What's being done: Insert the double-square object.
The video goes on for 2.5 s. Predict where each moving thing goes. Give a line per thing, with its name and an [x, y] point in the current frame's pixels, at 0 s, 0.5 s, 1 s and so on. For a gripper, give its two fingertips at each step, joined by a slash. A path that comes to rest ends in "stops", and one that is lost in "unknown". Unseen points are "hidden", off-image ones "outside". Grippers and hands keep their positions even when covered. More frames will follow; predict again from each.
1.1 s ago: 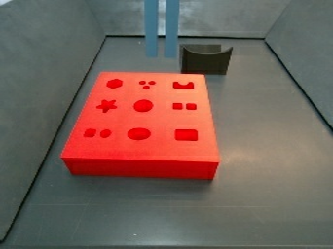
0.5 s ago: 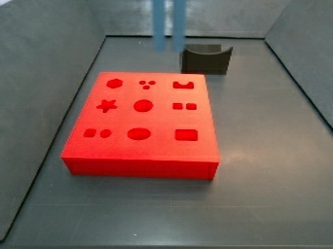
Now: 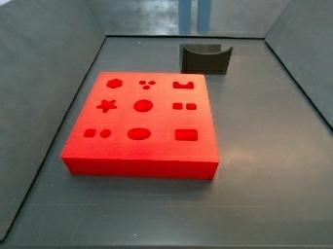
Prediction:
blue double-square peg: [195, 11] [204, 22] [213, 34] [210, 48] [200, 54] [194, 57]
gripper: outside outside [230, 18]/[201, 18] [218, 45]/[193, 44] [213, 44]/[187, 43] [206, 50]/[181, 49]

